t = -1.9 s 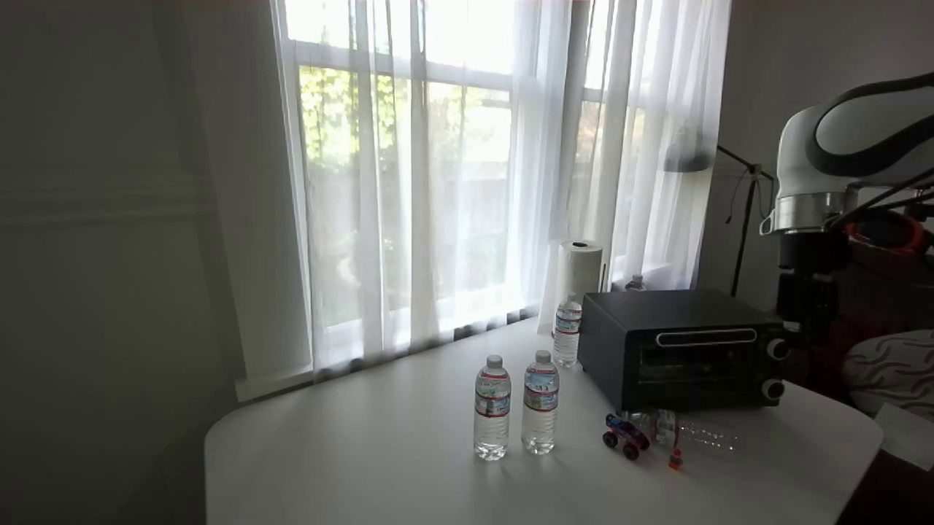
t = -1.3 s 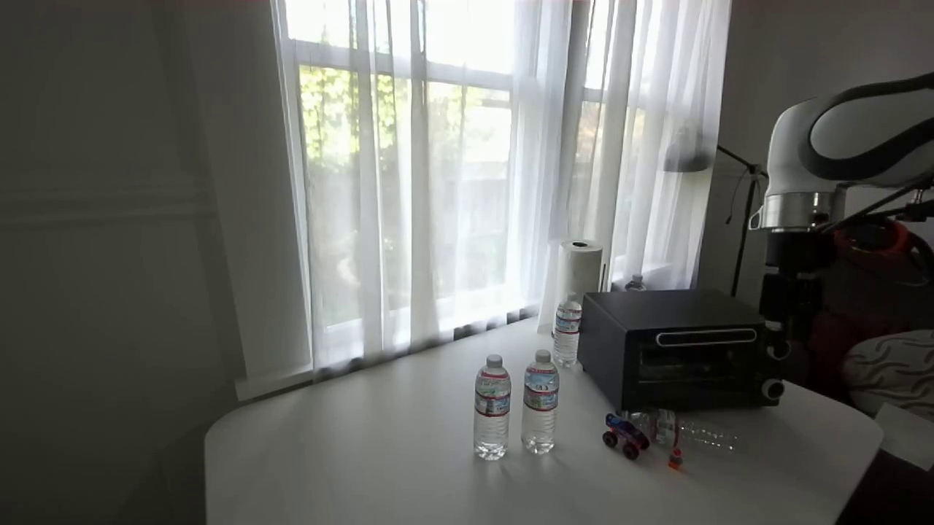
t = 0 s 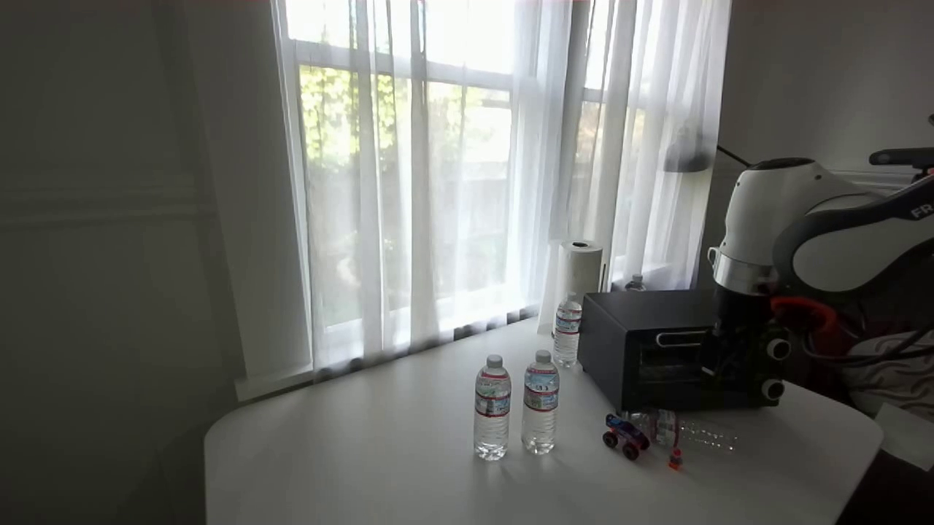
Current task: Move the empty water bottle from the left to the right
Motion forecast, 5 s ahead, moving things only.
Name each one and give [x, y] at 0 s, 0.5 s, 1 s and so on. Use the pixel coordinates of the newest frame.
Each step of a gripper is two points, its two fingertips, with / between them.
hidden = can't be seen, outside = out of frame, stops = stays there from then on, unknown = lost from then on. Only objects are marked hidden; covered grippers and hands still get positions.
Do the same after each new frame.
gripper: [737, 360]/[710, 381] [737, 360]/[710, 381] [737, 360]/[710, 381] [721, 358]/[697, 383] [706, 383]/[687, 413] [708, 408]/[692, 442] [722, 421]/[706, 456] [717, 421]/[703, 457] [710, 426]/[701, 451] [712, 437]/[710, 444] [730, 441]/[729, 443]

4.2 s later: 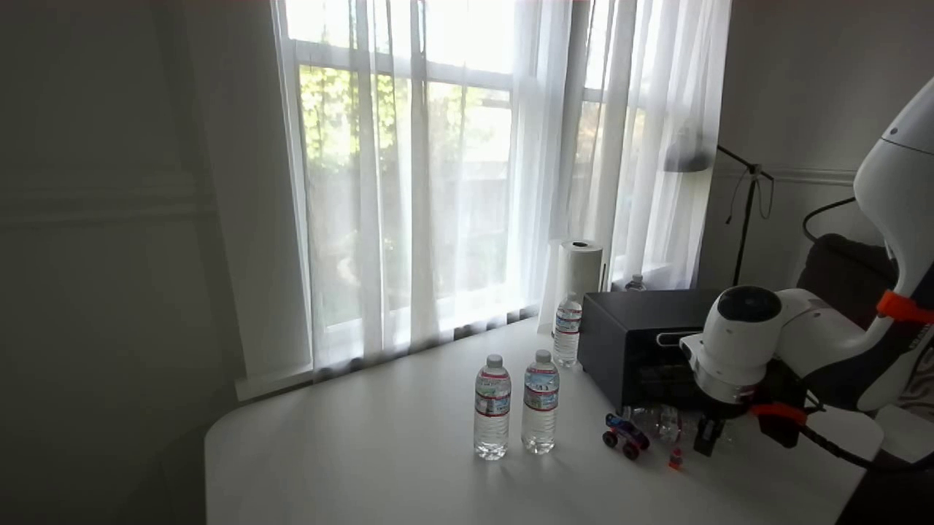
empty clear plastic water bottle: [684, 427] [694, 426] [704, 424] [709, 415] [705, 393] [702, 362] [700, 330] [699, 297] [700, 296] [694, 288] [641, 256]
gripper: [709, 430]/[702, 449] [723, 442]/[722, 444] [735, 442]/[735, 443] [736, 440]/[736, 441] [730, 417]/[730, 418] [727, 383]/[727, 384] [724, 342]/[723, 343] [729, 318]/[729, 320] [729, 319]/[729, 321] [726, 316]/[726, 318] [677, 273]/[678, 274]

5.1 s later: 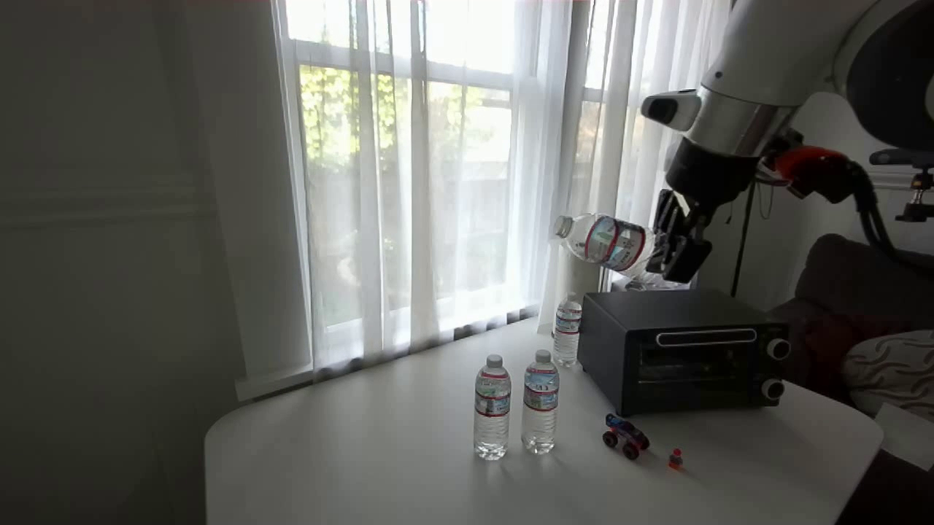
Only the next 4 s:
empty clear plastic water bottle: [625, 246] [515, 287] [428, 345] [390, 397] [390, 424] [409, 422] [438, 442] [469, 484] [466, 478]
gripper: [654, 269]/[655, 271] [547, 297]/[547, 299] [464, 364]/[464, 365] [427, 423]/[426, 425] [432, 444]/[431, 445] [452, 423]/[440, 446] [461, 370]/[436, 413] [476, 348]/[452, 390] [526, 326]/[499, 365]

